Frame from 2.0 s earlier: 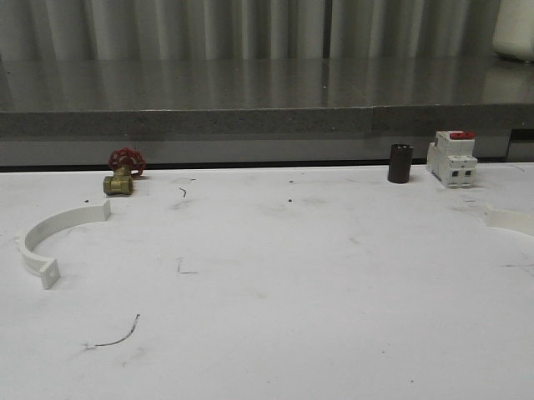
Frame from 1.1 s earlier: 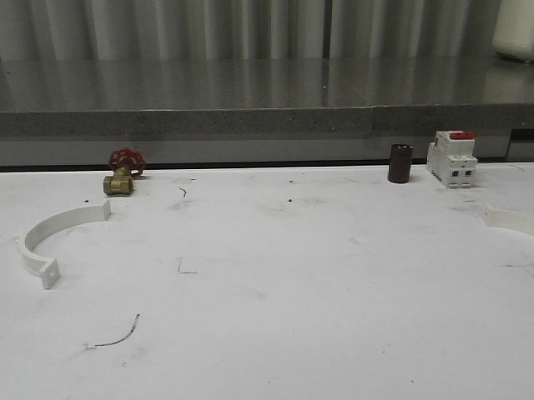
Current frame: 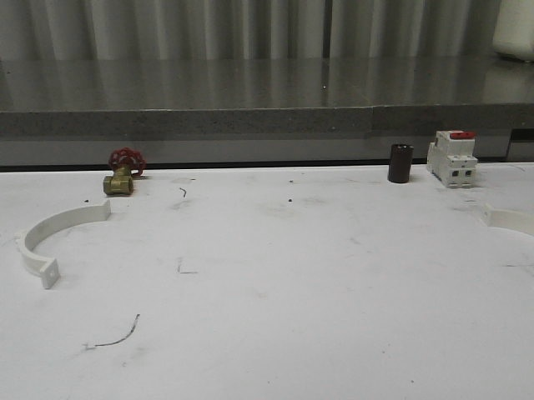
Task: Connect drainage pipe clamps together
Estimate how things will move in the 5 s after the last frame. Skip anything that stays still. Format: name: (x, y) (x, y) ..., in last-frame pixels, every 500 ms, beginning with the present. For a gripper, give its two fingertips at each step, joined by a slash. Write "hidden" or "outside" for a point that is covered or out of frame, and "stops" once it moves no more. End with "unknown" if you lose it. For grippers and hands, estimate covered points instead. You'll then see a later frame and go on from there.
white half-ring pipe clamp: (62, 242) (62, 242) (62, 242) (62, 242) (62, 242) (63, 242) (74, 237) (167, 204) (281, 220) (290, 233) (288, 239)
robot's left gripper: outside outside outside outside outside/(36, 215) (14, 245)/(50, 247) (29, 240)/(42, 241) (126, 210)/(139, 210) (246, 225)/(260, 225) (257, 238)/(271, 237) (249, 240)/(270, 239)

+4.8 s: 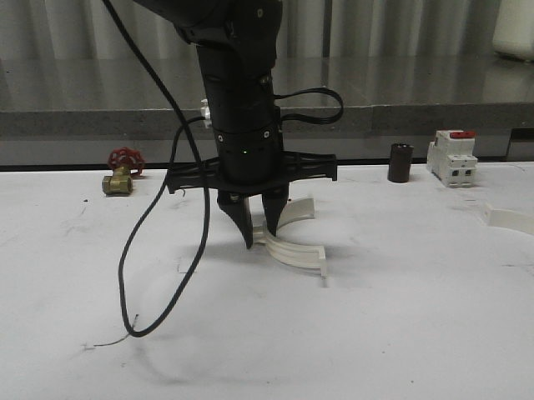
robot's left gripper: (252, 240)/(268, 239) (248, 240)/(272, 239) (249, 173)/(276, 176) (186, 37)/(212, 36) outside outside outside stops

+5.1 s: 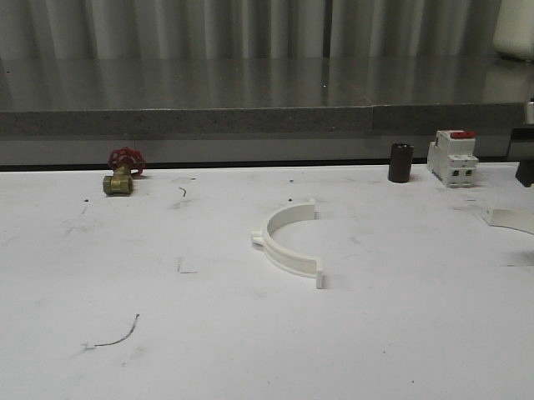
white half-ring pipe clamp: (529, 241) (488, 204) (445, 175) (410, 172) (376, 218) (357, 235) (354, 232) (354, 232) (351, 239) stops
robot's right gripper: outside outside (457, 161)/(479, 160) (436, 161)/(461, 160) (397, 206)/(419, 206) (372, 231)/(393, 233) (370, 229)/(390, 231) (370, 227)/(391, 229) (367, 236)/(388, 238) (365, 236)/(391, 239) (360, 231)/(389, 235)

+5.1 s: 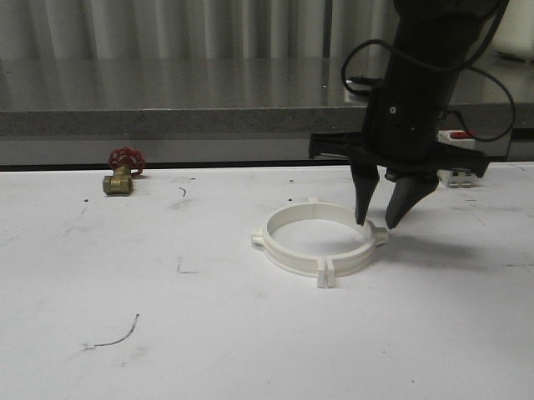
robot's right gripper: (360, 220)/(389, 224) (395, 63)/(426, 65) outside outside stops

